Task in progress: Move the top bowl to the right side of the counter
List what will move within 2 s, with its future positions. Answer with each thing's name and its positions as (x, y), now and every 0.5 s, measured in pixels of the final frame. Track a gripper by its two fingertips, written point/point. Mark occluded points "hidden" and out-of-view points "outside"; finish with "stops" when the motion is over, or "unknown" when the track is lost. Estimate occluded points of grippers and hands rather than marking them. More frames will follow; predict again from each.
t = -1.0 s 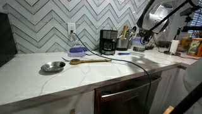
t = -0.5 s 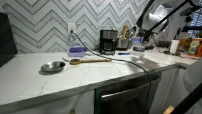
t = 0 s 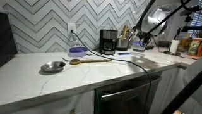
clear container with purple lid: (139, 46) (139, 51) stops
gripper: (144, 45)/(144, 44) (143, 50)/(144, 49) (142, 52)/(142, 49) (142, 50)/(142, 45) (144, 48)/(140, 42)

